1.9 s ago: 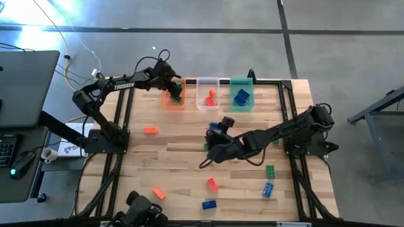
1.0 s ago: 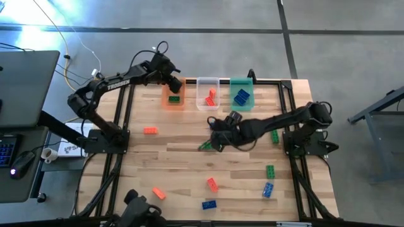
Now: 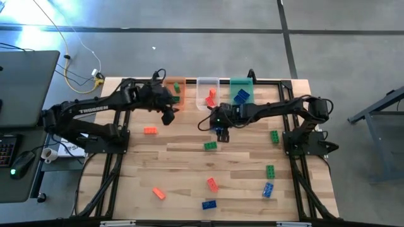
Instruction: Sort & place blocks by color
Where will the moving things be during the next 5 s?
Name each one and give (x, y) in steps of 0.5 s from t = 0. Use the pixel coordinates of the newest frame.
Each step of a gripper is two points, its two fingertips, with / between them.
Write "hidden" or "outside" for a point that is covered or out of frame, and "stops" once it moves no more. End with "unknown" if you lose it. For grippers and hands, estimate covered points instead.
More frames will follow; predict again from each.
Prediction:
blue block: (215, 126) (215, 126) (215, 126) hidden hidden hidden hidden (241, 98) hidden hidden (241, 97)
robot's left gripper: (176, 104)/(179, 110) (178, 114)/(180, 121) (178, 117)/(181, 124) (178, 117)/(181, 124) (178, 117)/(181, 124) (178, 117)/(181, 124) (178, 117)/(181, 124) (179, 119)/(181, 126) (177, 122)/(179, 130) (176, 123)/(177, 130) (169, 124)/(171, 133)
robot's right gripper: (216, 130)/(216, 120) (215, 127)/(216, 118) (215, 130)/(217, 121) (216, 130)/(217, 126) (220, 125)/(220, 121) (227, 102)/(228, 98) (239, 87)/(242, 84) (241, 95)/(245, 93) (241, 99)/(244, 97) (239, 97)/(246, 93) (237, 93)/(244, 89)

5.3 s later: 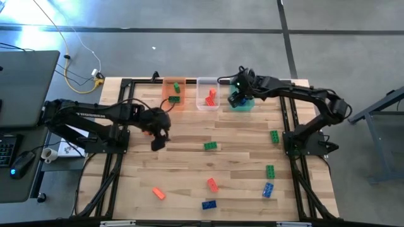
red block: (159, 193) (159, 193) (159, 193) (159, 193) (159, 193) (159, 193) hidden hidden hidden (212, 150) (214, 149)
robot's left gripper: (169, 131)/(170, 141) (164, 155)/(159, 166) (162, 174)/(155, 184) (160, 184)/(154, 194) (160, 187)/(154, 197) (160, 192)/(157, 196) (168, 184)/(167, 187) (184, 173)/(183, 176) (199, 158)/(198, 161) (212, 148)/(212, 151) (216, 147)/(216, 150)
robot's right gripper: (235, 96)/(241, 91) (232, 98)/(239, 93) (232, 98)/(238, 93) (232, 98)/(239, 93) (232, 98)/(239, 93) (232, 98)/(239, 93) (227, 109)/(232, 103) (217, 136)/(220, 128) (215, 153)/(216, 144) stops

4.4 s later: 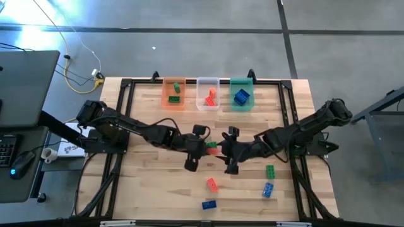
red block: (211, 151) (214, 149) (215, 148) (215, 144) (214, 138) (213, 117) (211, 96) hidden (206, 92) (205, 97) (205, 100)
robot's left gripper: (211, 150)/(210, 152) (216, 147)/(215, 150) (216, 147)/(216, 151) (216, 142)/(215, 149) (210, 132)/(210, 140) (198, 127)/(199, 136) (186, 126)/(187, 134) (177, 122)/(179, 130) (170, 118)/(173, 126) stops
robot's right gripper: (216, 155)/(216, 145) (216, 153)/(217, 143) (218, 150)/(218, 147) (217, 148)/(217, 145) (216, 141)/(217, 138) (216, 120)/(217, 117) (211, 98)/(213, 96) (208, 95)/(210, 93) (205, 95)/(207, 93) (204, 96)/(208, 92) (210, 102)/(213, 97)

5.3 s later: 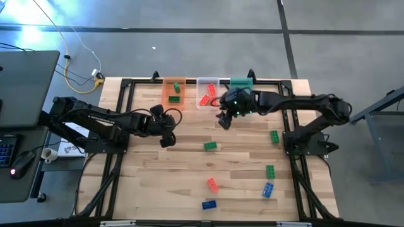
blue block: (268, 190) (268, 190) (268, 190) (268, 190) (268, 190) hidden hidden hidden hidden hidden (242, 165)
robot's left gripper: (171, 120)/(174, 128) (175, 124)/(177, 132) stops
robot's right gripper: (216, 116)/(219, 110) (222, 139)/(225, 133) (245, 157)/(250, 151) (260, 176)/(260, 168) (271, 186)/(266, 177) (272, 190)/(265, 183) (273, 195)/(266, 189) (273, 194)/(265, 189) (270, 192)/(267, 188) (259, 183)/(257, 178) (237, 149)/(237, 145)

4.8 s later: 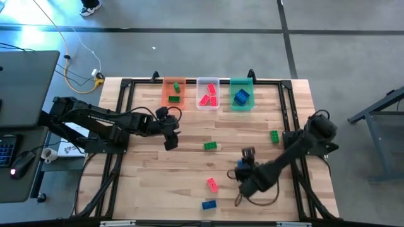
blue block: (242, 165) hidden hidden hidden hidden hidden (241, 91) stops
robot's left gripper: (178, 124)/(180, 132) (178, 124)/(180, 132) (178, 124)/(180, 132) (183, 123)/(184, 132) (188, 125)/(189, 133) (188, 126)/(189, 135) (190, 124)/(191, 134) (200, 125)/(201, 138) (206, 135)/(207, 147) (208, 140)/(210, 151) (209, 140)/(210, 151)
robot's right gripper: (243, 165)/(243, 160) (235, 127)/(236, 122) (232, 100)/(233, 96) (236, 83)/(239, 80) (240, 86)/(243, 83) (240, 89)/(244, 85) (242, 88)/(247, 84) (238, 86)/(243, 81) (236, 87)/(241, 82) (234, 89)/(240, 85) (234, 90)/(240, 85)

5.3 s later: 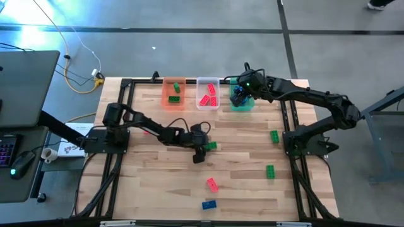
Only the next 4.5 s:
green block: (210, 146) (211, 146) (210, 143) (198, 126) (182, 106) (175, 93) (175, 94) (175, 94) (175, 95) hidden
robot's left gripper: (208, 141)/(209, 151) (209, 143)/(210, 149) (208, 141)/(209, 145) (197, 124)/(198, 128) (180, 105)/(182, 109) (173, 94)/(175, 97) (172, 95)/(174, 98) (171, 93)/(174, 97) (171, 93)/(174, 98) (175, 94)/(178, 99)
robot's right gripper: (234, 91)/(240, 86) (234, 91)/(240, 86) (232, 97)/(237, 91) (225, 115)/(229, 109) (223, 130)/(227, 124) (223, 137)/(227, 130) (222, 136)/(227, 129) (220, 141)/(224, 134) (217, 152)/(221, 145) (215, 157)/(218, 148)

